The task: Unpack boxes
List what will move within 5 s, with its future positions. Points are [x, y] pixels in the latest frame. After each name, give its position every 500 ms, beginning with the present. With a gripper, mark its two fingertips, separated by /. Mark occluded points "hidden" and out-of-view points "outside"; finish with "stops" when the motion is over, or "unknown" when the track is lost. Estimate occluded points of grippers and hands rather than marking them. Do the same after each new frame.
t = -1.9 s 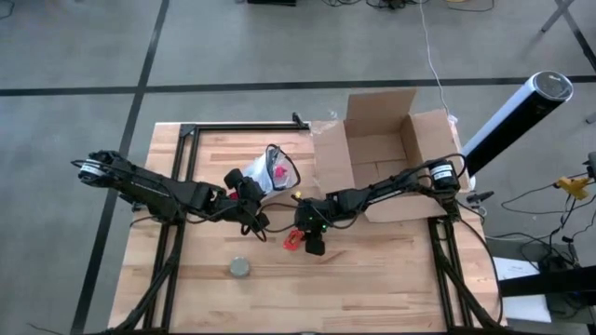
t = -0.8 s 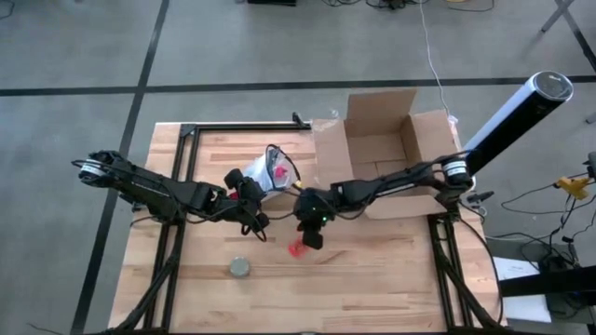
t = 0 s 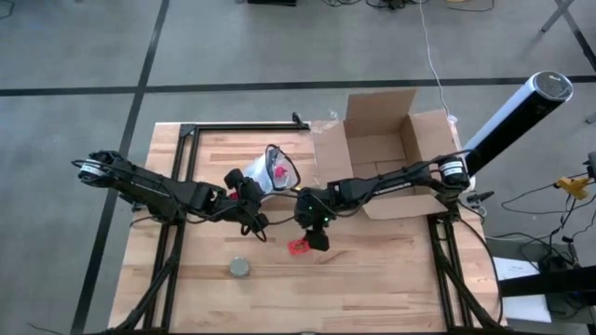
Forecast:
red tape dispenser: [300, 247] [299, 246] [296, 248] [294, 248] [294, 248] [295, 247] [295, 245] [299, 239] [303, 213] [305, 188] [298, 181]
clear zippered pouch: [269, 175] [269, 175] [269, 176] [269, 176] [270, 176] [270, 179] [271, 186] stops
open cardboard box: [386, 157] [386, 159] [386, 159] [386, 159] [386, 160] [386, 160] [386, 160] [386, 158] [386, 152] [386, 144] [386, 137]
robot's right gripper: [303, 241]/[302, 231] [305, 255]/[302, 241] [304, 255]/[301, 238] [296, 254]/[296, 238] [292, 261]/[295, 244] [298, 261]/[298, 244] [301, 253]/[301, 242] [305, 245]/[305, 244] [310, 232]/[310, 232] [308, 189]/[308, 189] [300, 183]/[300, 183]

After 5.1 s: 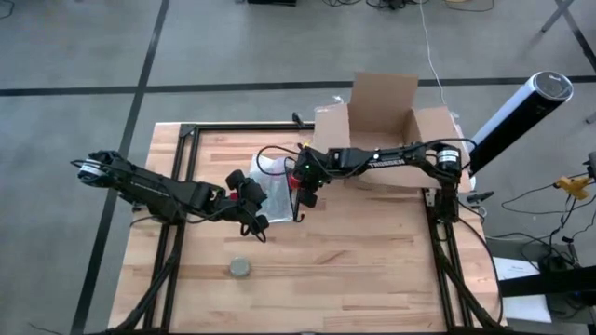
red tape dispenser: [297, 181] [285, 188] [294, 194] [311, 200] stops
open cardboard box: [386, 138] [382, 145] [381, 146] [382, 148] stops
robot's left gripper: [267, 197]/[267, 197] [267, 196]/[267, 196] [268, 195]/[268, 195] [268, 195]/[268, 195] [260, 201]/[260, 201] [239, 259]/[238, 267] [241, 253]/[240, 274] [262, 212]/[268, 230] [273, 210]/[278, 229] [271, 212]/[274, 221] [267, 219]/[267, 219]
robot's right gripper: [299, 184]/[299, 184] [282, 192]/[282, 192] [283, 197]/[284, 192] [285, 192]/[288, 179] [284, 208]/[284, 195] [285, 209]/[285, 195] [298, 198]/[300, 184] stops

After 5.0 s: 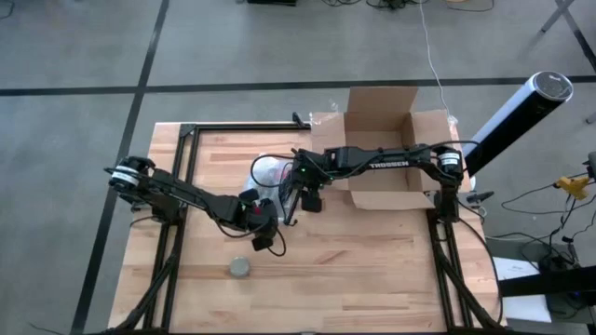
clear zippered pouch: [268, 190] [264, 195] [254, 199] [248, 202] stops
robot's left gripper: [267, 219]/[267, 219] [246, 221]/[246, 221] [224, 219]/[224, 220] [235, 236]/[238, 249] [242, 262]/[244, 283] [237, 258]/[242, 282] [235, 257]/[241, 281] [234, 251]/[240, 274] [234, 255]/[241, 277] [242, 260]/[247, 276] [263, 234]/[272, 248]

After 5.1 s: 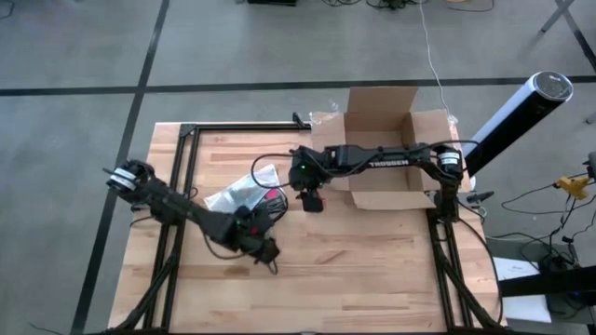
robot's left gripper: [264, 226]/[274, 239] [258, 199]/[270, 209] [251, 194]/[265, 200] [248, 190]/[266, 195] [254, 187]/[273, 193] [260, 182]/[279, 191] [285, 181]/[299, 198] [300, 186]/[313, 202] [306, 181]/[320, 194] [308, 188]/[321, 199] [307, 189]/[317, 198]
robot's right gripper: [297, 197]/[295, 186] [299, 191]/[298, 180] [299, 191]/[298, 180] [301, 192]/[299, 181] [301, 192]/[300, 181] [301, 192]/[300, 181] [311, 184]/[311, 174] [317, 173]/[317, 163] stops

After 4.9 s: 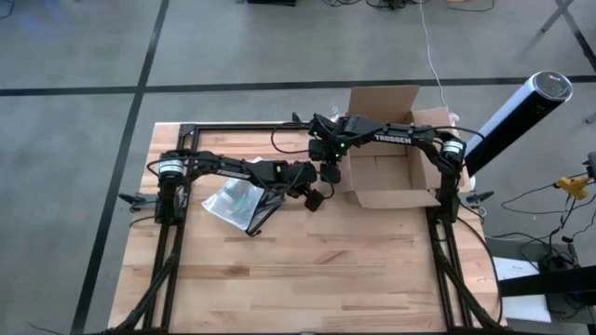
red tape dispenser: [314, 200] [316, 201] [318, 205] [319, 207] [319, 207] [319, 207] [318, 209] [308, 211] hidden hidden hidden
robot's left gripper: [305, 188]/[318, 197] [309, 192]/[315, 197] [312, 197]/[312, 197] [311, 200]/[315, 203] [311, 203]/[319, 209] [318, 204]/[319, 205] [320, 207]/[320, 207] [300, 207]/[300, 207] [271, 200]/[271, 200] [267, 194]/[267, 194] [266, 188]/[266, 188]
robot's right gripper: [321, 172]/[321, 161] [321, 172]/[321, 161] [321, 172]/[321, 161] [321, 171]/[321, 161] [320, 171]/[321, 161] [321, 172]/[321, 161] [321, 171]/[321, 161] [317, 169]/[317, 159] [311, 172]/[312, 162] stops

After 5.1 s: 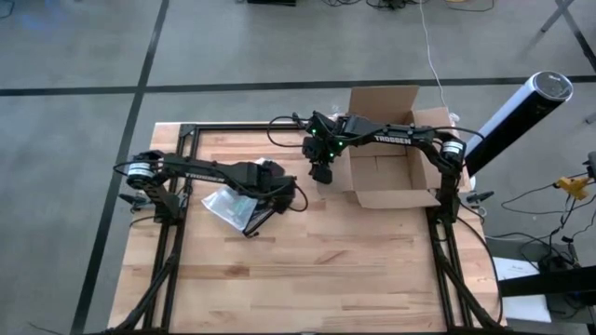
robot's left gripper: [269, 188]/[269, 188] [260, 183]/[260, 183] [257, 181]/[259, 183] [254, 180]/[263, 187] [259, 176]/[268, 184] [262, 168]/[271, 175] [261, 183]/[269, 192] [251, 205]/[259, 213] [236, 215]/[251, 229] [231, 222]/[249, 235] [231, 225]/[249, 238]
robot's right gripper: [309, 174]/[310, 164] [309, 174]/[310, 164] [309, 174]/[310, 164] [309, 174]/[310, 164] [309, 174]/[310, 164] [309, 174]/[310, 164] [298, 186]/[296, 176] [287, 186]/[286, 176] [287, 184]/[286, 174] [285, 186]/[284, 176] [277, 184]/[277, 175]

